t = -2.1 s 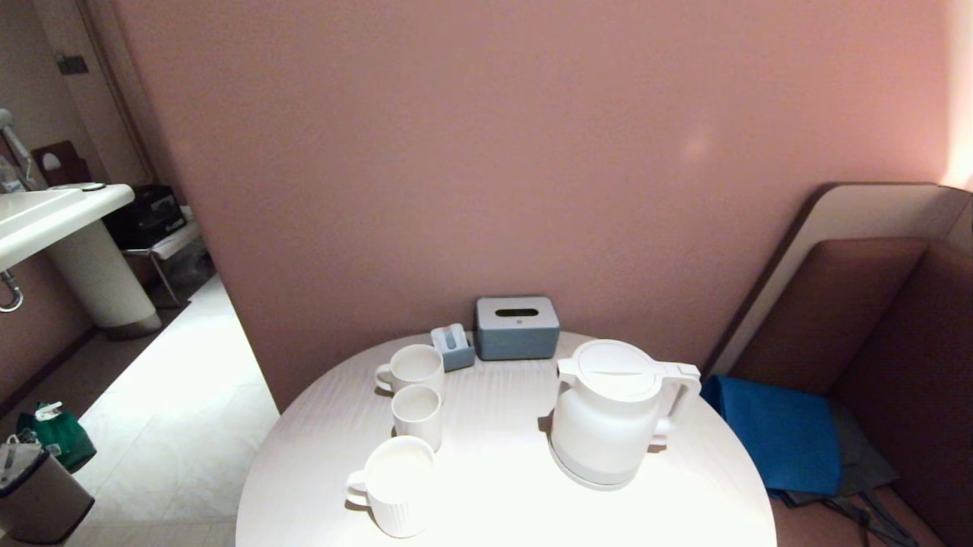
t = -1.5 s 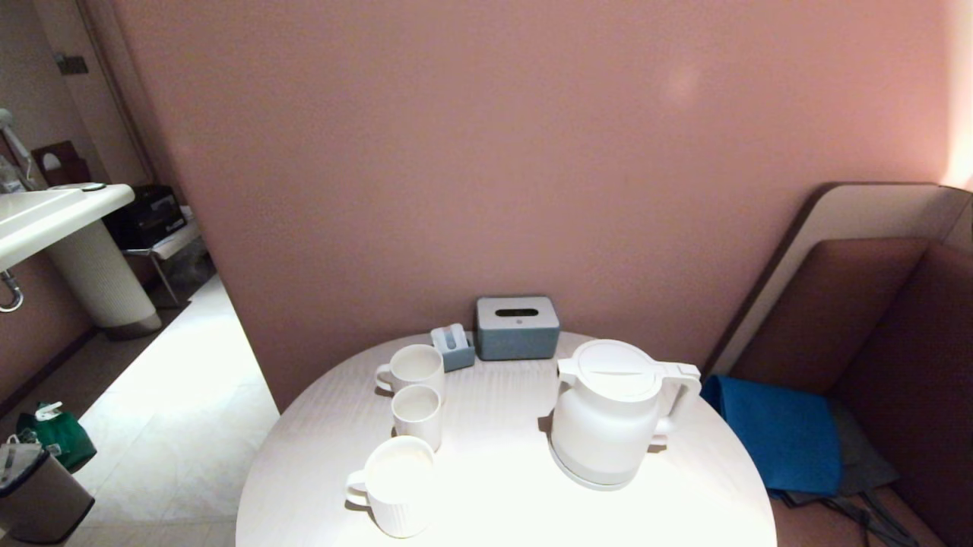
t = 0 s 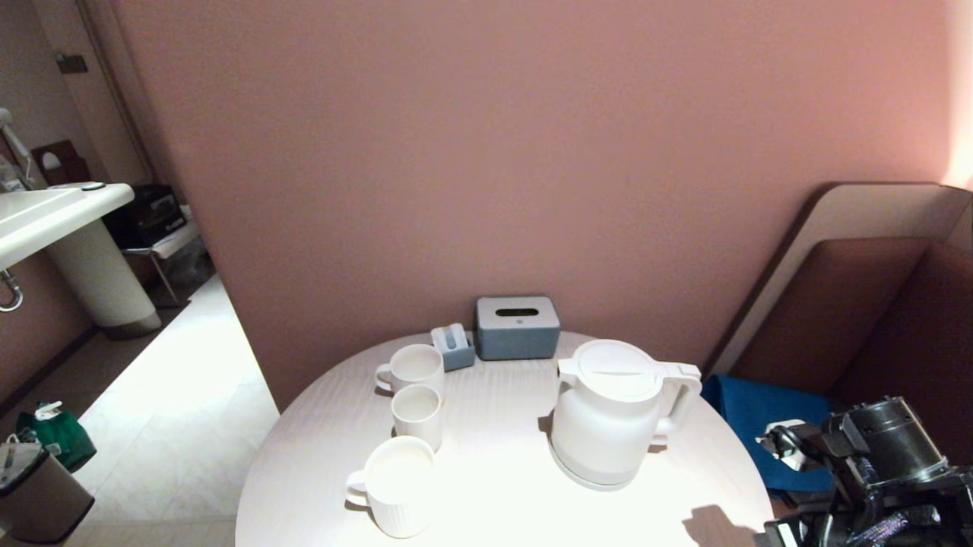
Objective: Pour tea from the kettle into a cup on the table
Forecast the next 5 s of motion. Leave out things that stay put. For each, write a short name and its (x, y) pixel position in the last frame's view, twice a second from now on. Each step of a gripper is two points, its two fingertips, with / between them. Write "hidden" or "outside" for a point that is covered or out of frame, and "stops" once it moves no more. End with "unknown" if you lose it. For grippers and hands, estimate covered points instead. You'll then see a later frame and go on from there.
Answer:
robot's right gripper: (761, 535)/(763, 535) (726, 474)/(728, 474) (708, 442)/(710, 442) (685, 436)/(727, 435) (676, 408)/(735, 409) (657, 390)/(719, 390) (655, 384)/(718, 385) (657, 382)/(713, 382) (678, 381)/(688, 381) (677, 372)/(687, 372) (680, 351)/(692, 351)

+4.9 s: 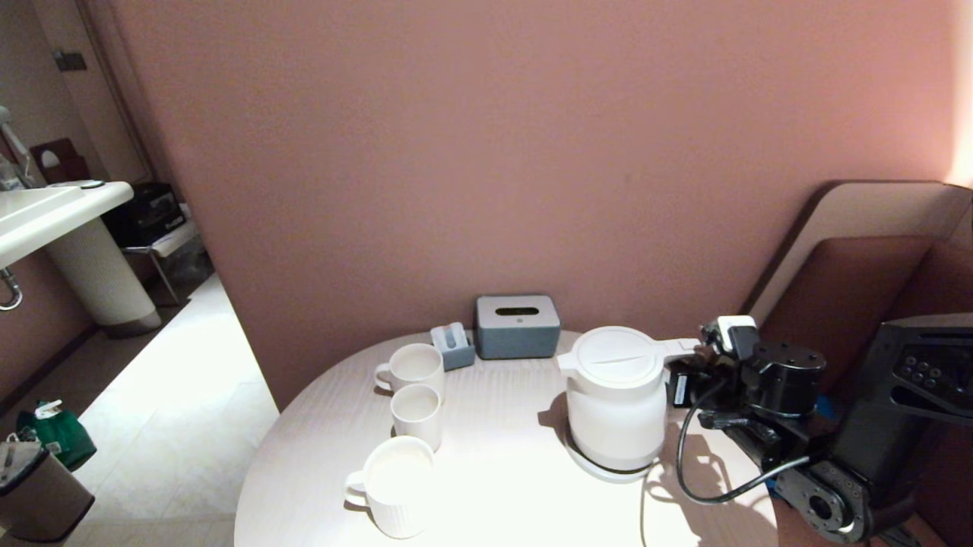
white kettle: (619, 397) (619, 384) (581, 373) (541, 362) (500, 351) (489, 350) (483, 351) (481, 348) (485, 345) stops
robot's right gripper: (680, 353)/(691, 353) (679, 337)/(691, 337) (663, 309)/(676, 309) (611, 294)/(624, 293) (560, 293)/(572, 291) (539, 290)/(551, 288) (526, 291)/(537, 287) (523, 288)/(534, 284) (522, 286)/(532, 281) (521, 280)/(531, 275) (521, 276)/(531, 271)

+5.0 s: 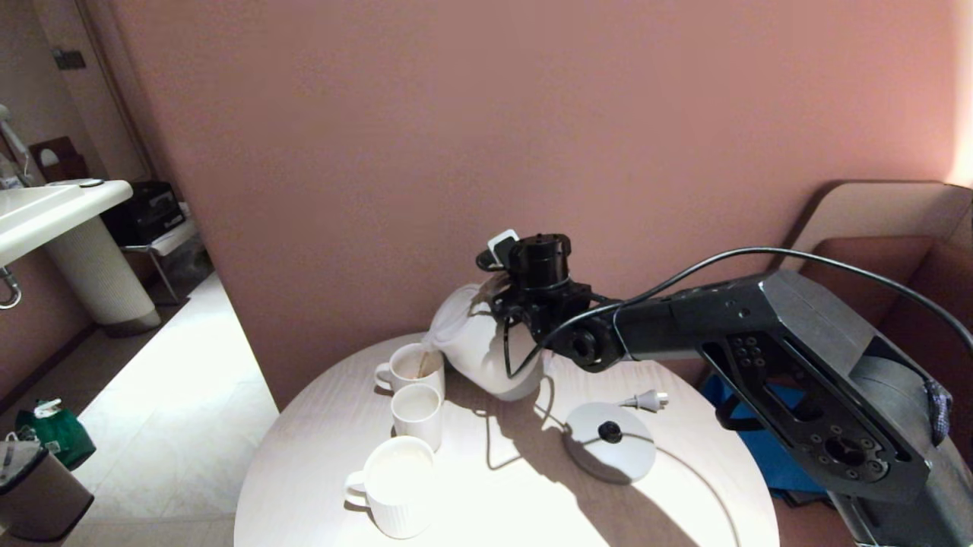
white kettle: (485, 337) (485, 338) (482, 343) (484, 354) (491, 369) (489, 391) (486, 402) (486, 397) (488, 389) (490, 385) (491, 381)
robot's right gripper: (521, 276)/(531, 271) (521, 276)/(531, 270) (525, 286)/(536, 283) (532, 301)/(544, 299) (547, 312)/(559, 310) (545, 327)/(557, 325) (539, 344)/(552, 342) (535, 335)/(547, 331) (530, 324)/(542, 318) (523, 311)/(534, 305) (523, 308)/(534, 301)

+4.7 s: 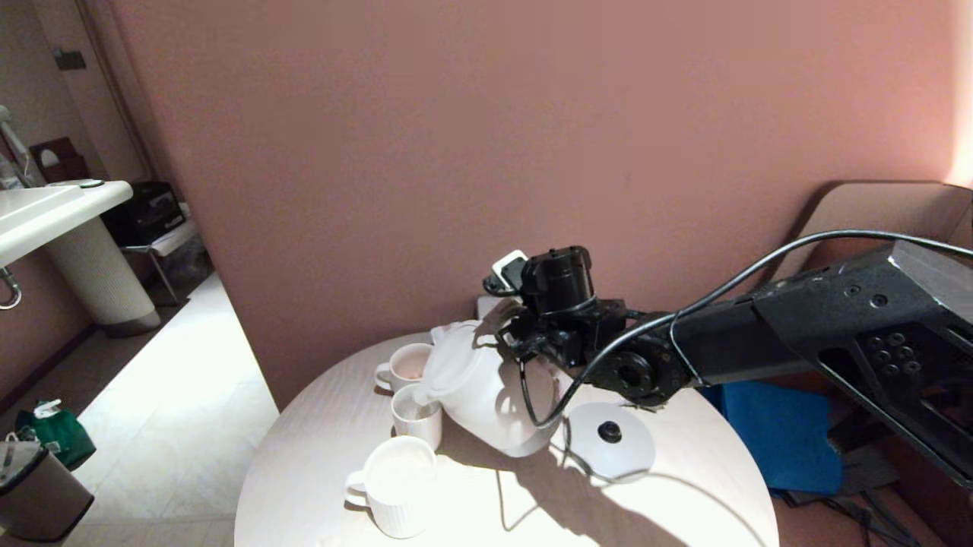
white kettle: (491, 383) (491, 381) (491, 379) (491, 377) (491, 376) (490, 377) (481, 376) (479, 377) (480, 395) (480, 420) (482, 441)
robot's right gripper: (522, 311)/(533, 304) (524, 307)/(534, 301) (521, 304)/(531, 298) (520, 305)/(531, 298) (519, 303)/(530, 295) (520, 305)/(531, 298) (524, 312)/(536, 308) (528, 315)/(541, 313) (537, 327)/(549, 325) (544, 349)/(557, 347) (543, 370)/(557, 367)

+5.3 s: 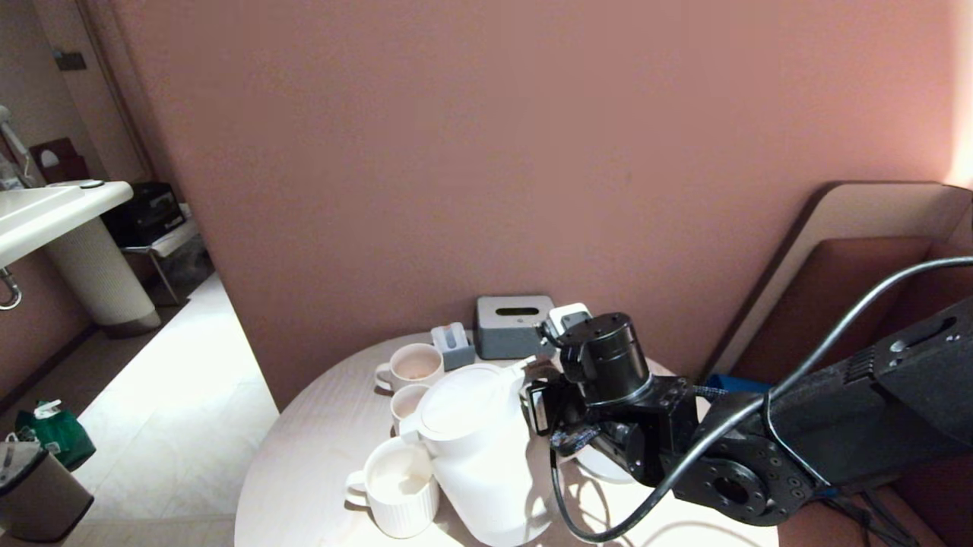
white kettle: (485, 451) (486, 447) (487, 442) (489, 437) (491, 433) (487, 418) (493, 418) (493, 417) (491, 419) (488, 421) (486, 428)
robot's right gripper: (545, 375)/(559, 371) (546, 374)/(560, 370) (541, 360)/(555, 356) (538, 361)/(550, 355) (529, 349)/(540, 342) (523, 337)/(535, 328) (525, 337)/(536, 328) (522, 336)/(532, 327) (519, 329)/(530, 319) (520, 328)/(530, 318) (526, 346)/(538, 339)

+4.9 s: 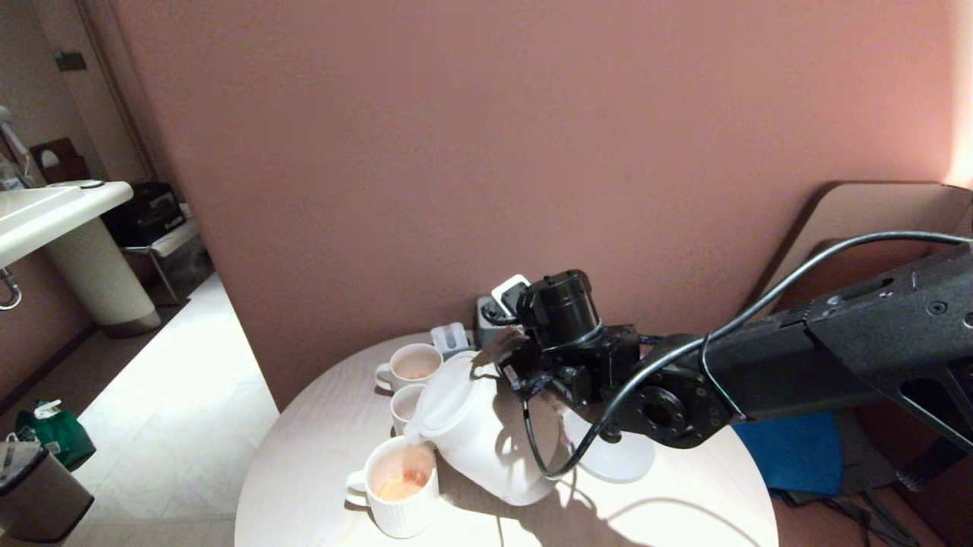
white kettle: (486, 424) (488, 450) (514, 447) (563, 407) (594, 392) (611, 397) (619, 400) (625, 408) stops
robot's right gripper: (524, 343)/(536, 335) (537, 376)/(550, 372) (569, 374)/(583, 372) (626, 350)/(639, 351) (654, 342)/(667, 343) (676, 350)/(689, 352) (684, 364)/(695, 365) (688, 395)/(697, 395) (685, 399)/(695, 398) (686, 394)/(695, 393) (689, 392)/(699, 392)

